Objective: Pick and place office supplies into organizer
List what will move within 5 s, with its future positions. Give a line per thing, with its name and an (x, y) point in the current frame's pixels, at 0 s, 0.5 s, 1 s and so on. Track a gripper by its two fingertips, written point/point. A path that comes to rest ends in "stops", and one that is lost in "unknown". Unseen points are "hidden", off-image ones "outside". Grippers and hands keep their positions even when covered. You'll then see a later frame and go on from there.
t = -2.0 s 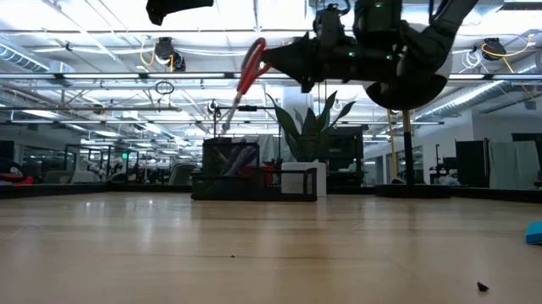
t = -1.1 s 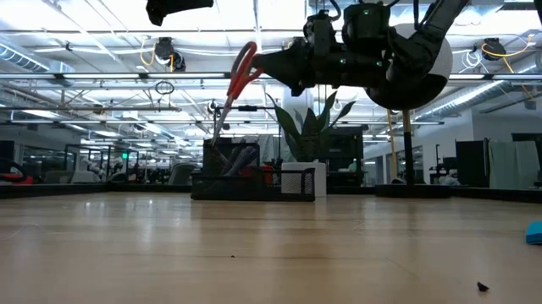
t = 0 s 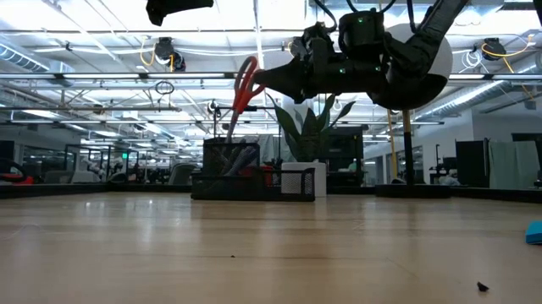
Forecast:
red-handled scissors: (240, 99) (229, 123) (225, 129) stops
robot's left gripper: (212, 1)/outside (212, 0)/outside (212, 1)/outside (211, 6)/outside (202, 11)/outside (182, 12)/outside (151, 27)/(121, 2) (39, 99)/outside outside outside outside
robot's right gripper: (259, 77)/(259, 79) (246, 100)/(246, 101) (241, 113)/(242, 114) (255, 83)/(255, 88) (267, 67)/(266, 74) stops

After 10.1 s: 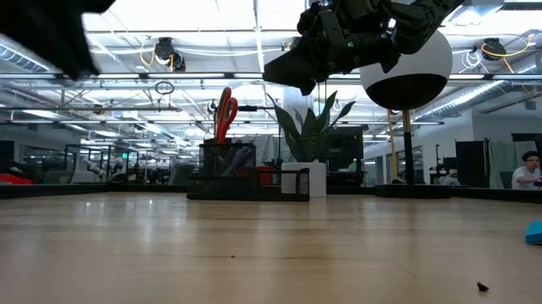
robot's left gripper: (88, 74)/(78, 76) (163, 50)/(160, 52) (209, 72)/(208, 74) (224, 117)/(225, 119) (228, 125)/(229, 127) (228, 137)/(229, 139) (226, 146)/(228, 150) (228, 148)/(230, 151) (231, 146)/(233, 149) (235, 141)/(238, 143) (235, 141)/(237, 144)

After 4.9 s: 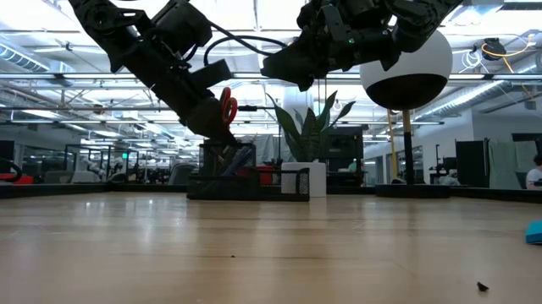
red-handled scissors: (223, 129) (223, 129) (227, 133) (234, 140) (239, 144) stops
robot's left gripper: (235, 141)/(237, 144) (234, 142)/(237, 145) (232, 140)/(240, 145) (229, 139)/(238, 144) (222, 133)/(234, 139) (225, 134)/(238, 138) (226, 138)/(236, 144) (231, 142)/(240, 141) (215, 119)/(222, 115) (185, 121)/(181, 108) (118, 126)/(89, 100)

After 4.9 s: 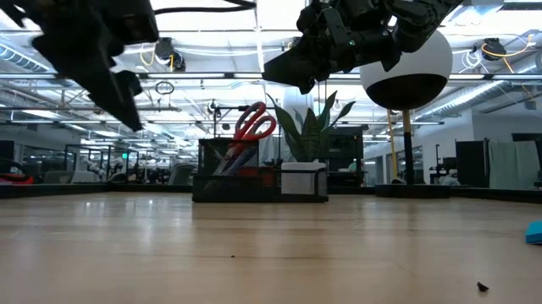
small blue eraser: hidden hidden hidden hidden hidden hidden hidden hidden hidden (109, 139) (164, 142)
robot's left gripper: (137, 127)/(115, 106) (9, 125)/outside outside outside outside outside outside outside outside (107, 156)/(98, 157) (170, 156)/(167, 158)
robot's right gripper: (267, 66)/(266, 74) (267, 66)/(266, 74) (267, 67)/(266, 75) (269, 70)/(267, 78) (269, 70)/(267, 78) (269, 70)/(267, 78) (269, 70)/(267, 78) (269, 70)/(267, 78) (268, 70)/(267, 78) (268, 69)/(267, 77) (265, 55)/(264, 63)

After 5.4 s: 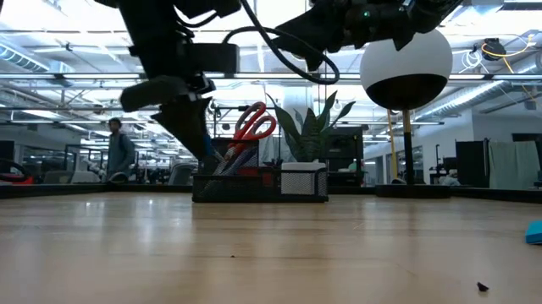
small blue eraser: (207, 145) (225, 146) (227, 148) (234, 148) (235, 148) (235, 147) (235, 147) (235, 149) (232, 152) (227, 156) (226, 159)
robot's left gripper: (206, 155)/(204, 157) (226, 154)/(225, 156) (227, 158)/(227, 160) (233, 155)/(234, 157) (234, 155)/(235, 157) (235, 154)/(236, 156) (234, 154)/(235, 157) (234, 153)/(236, 158) (229, 155)/(241, 156) (226, 159)/(245, 155) (221, 159)/(242, 157)
robot's right gripper: (276, 31)/(274, 41) (285, 23)/(282, 34) stops

